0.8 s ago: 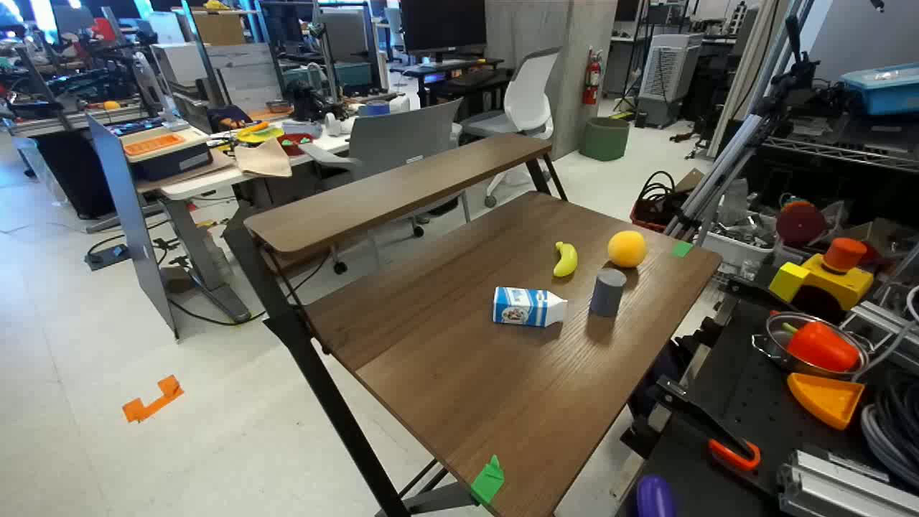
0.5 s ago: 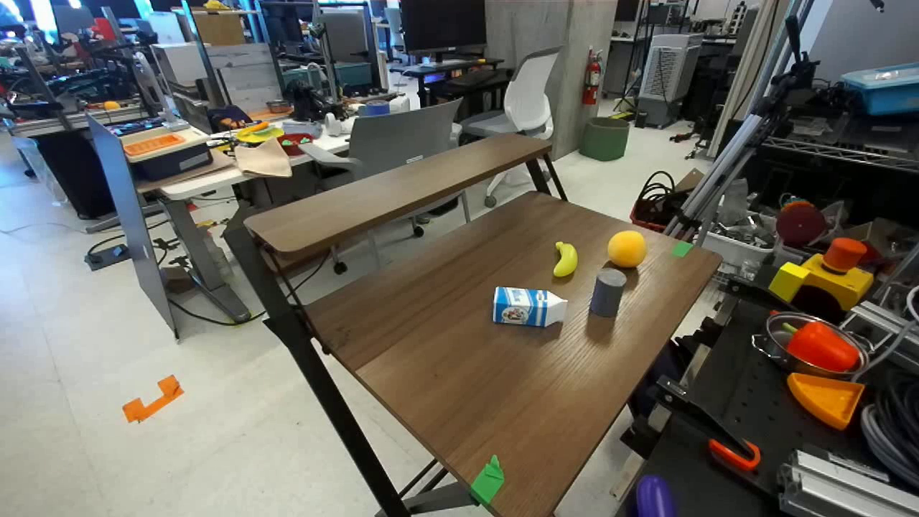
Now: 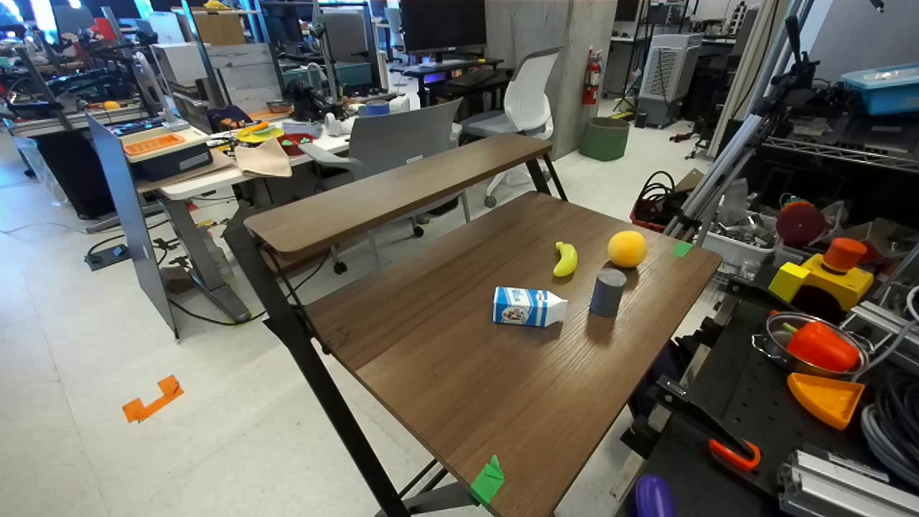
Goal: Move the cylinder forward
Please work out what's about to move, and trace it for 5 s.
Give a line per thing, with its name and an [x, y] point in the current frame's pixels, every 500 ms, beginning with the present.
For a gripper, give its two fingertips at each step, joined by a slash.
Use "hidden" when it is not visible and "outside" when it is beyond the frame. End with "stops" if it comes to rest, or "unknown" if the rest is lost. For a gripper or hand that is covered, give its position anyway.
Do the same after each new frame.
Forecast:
gripper: outside outside [864, 6]/outside [809, 70]/[781, 66] [740, 125]/[706, 129] [686, 171]/[652, 182] [662, 211]/[628, 227] [651, 241]/[616, 259] [646, 270]/[609, 290] [640, 273]/[604, 294] [638, 273]/[608, 293]

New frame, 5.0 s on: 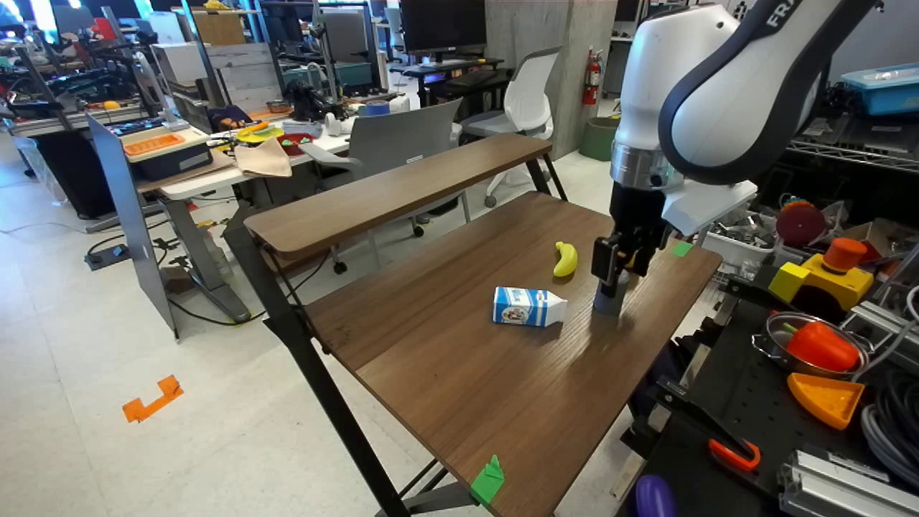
gray cylinder: [610, 292] [613, 289] [600, 235] [580, 176] [554, 141] [536, 150] [523, 180] [510, 204] [501, 220] stops
gripper: [638, 273]/[608, 293] [628, 281]/[612, 292] [615, 238]/[598, 247] [598, 171]/[578, 174] [569, 130]/[546, 127] [552, 151]/[528, 148] [539, 179]/[517, 177] [524, 205]/[503, 203] [514, 224]/[494, 223] [509, 227]/[489, 226] [522, 228]/[482, 225]

